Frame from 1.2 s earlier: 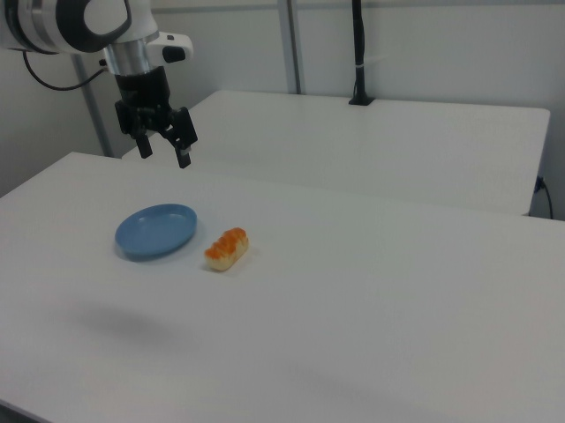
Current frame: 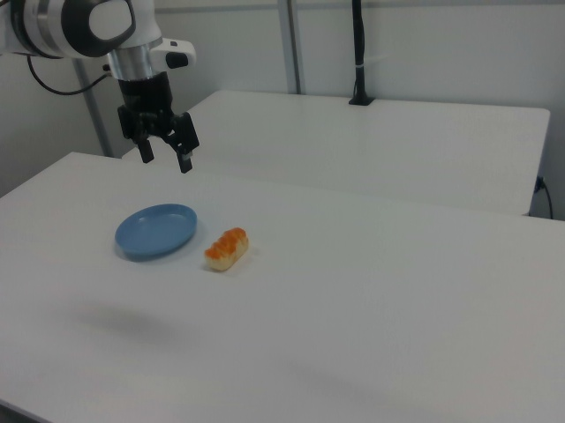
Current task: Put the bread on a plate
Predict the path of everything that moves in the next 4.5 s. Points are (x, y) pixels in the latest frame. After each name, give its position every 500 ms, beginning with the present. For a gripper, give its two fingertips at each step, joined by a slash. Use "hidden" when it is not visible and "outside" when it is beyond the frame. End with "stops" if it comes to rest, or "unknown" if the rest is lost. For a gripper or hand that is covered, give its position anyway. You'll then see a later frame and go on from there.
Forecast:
orange-topped bread roll: (227, 249) (227, 249) (227, 249) (227, 249) (225, 246) (221, 238) (208, 230) (168, 219) (162, 222) (164, 226)
gripper: (188, 171)/(153, 162) (198, 177)/(163, 169) (226, 209)/(193, 200) (242, 241)/(211, 235) (244, 245)/(215, 240) (243, 250)/(224, 247) (217, 219)/(202, 217) (177, 213)/(162, 210) (178, 227)/(158, 222) (182, 204)/(158, 197)

